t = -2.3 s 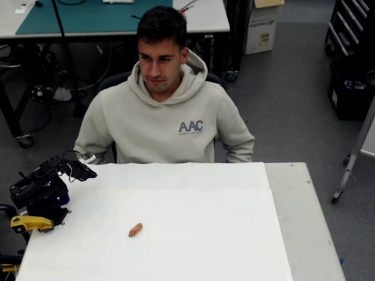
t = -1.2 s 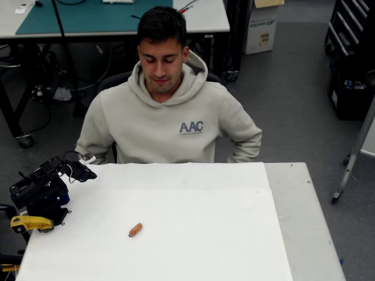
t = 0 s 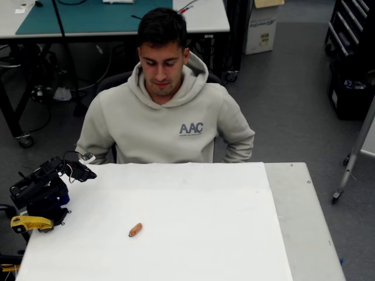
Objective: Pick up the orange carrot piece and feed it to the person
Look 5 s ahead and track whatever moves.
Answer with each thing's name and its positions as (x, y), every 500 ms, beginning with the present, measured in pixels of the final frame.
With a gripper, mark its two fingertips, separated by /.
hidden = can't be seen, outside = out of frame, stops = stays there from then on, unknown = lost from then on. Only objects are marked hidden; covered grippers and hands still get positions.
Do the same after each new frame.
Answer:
gripper: (99, 174)/(99, 174) (99, 174)/(99, 174) (99, 174)/(99, 174) (99, 174)/(99, 174) (100, 174)/(100, 174) (110, 175)/(110, 175) (118, 182)/(118, 182) (125, 196)/(125, 196) (131, 212)/(131, 212) (135, 219)/(135, 219) (133, 222)/(133, 222)

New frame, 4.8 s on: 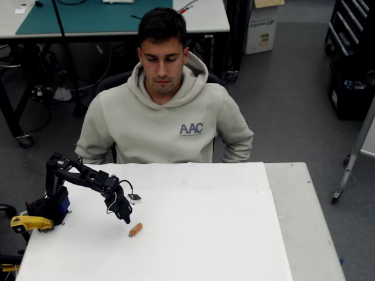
gripper: (133, 223)/(133, 223) (133, 223)/(133, 223) (132, 225)/(132, 225) (134, 224)/(135, 226) (139, 222)/(141, 229) (140, 220)/(142, 226) (138, 224)/(140, 231) (136, 228)/(138, 235) (137, 230)/(139, 237) (137, 230)/(138, 233) (137, 229)/(138, 233)

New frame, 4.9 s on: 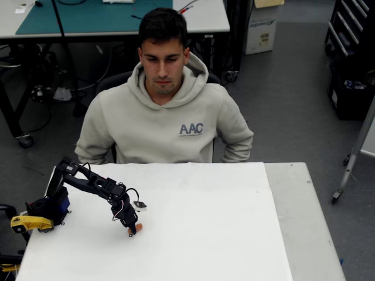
orange carrot piece: (135, 229) (148, 208) (160, 181) (173, 151) (172, 124) (169, 110) (167, 103) (165, 99) (164, 98) (163, 96) (163, 95)
gripper: (137, 230)/(138, 233) (146, 219)/(147, 222) (163, 176)/(165, 178) (175, 153)/(177, 153) (174, 123)/(175, 121) (173, 106)/(173, 105) (167, 97)/(167, 96) (168, 98)/(167, 97) (166, 96)/(165, 95) (164, 94)/(163, 93) (164, 94)/(162, 90)

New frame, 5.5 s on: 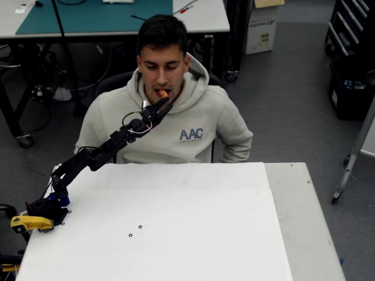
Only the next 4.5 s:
gripper: (172, 102)/(169, 98) (173, 103)/(171, 100) (172, 104)/(172, 104) (181, 123)/(181, 123) (166, 132)/(166, 132) (143, 149)/(143, 149) (117, 162)/(117, 162) (103, 173)/(103, 173) (96, 172)/(96, 172) (95, 171)/(95, 171)

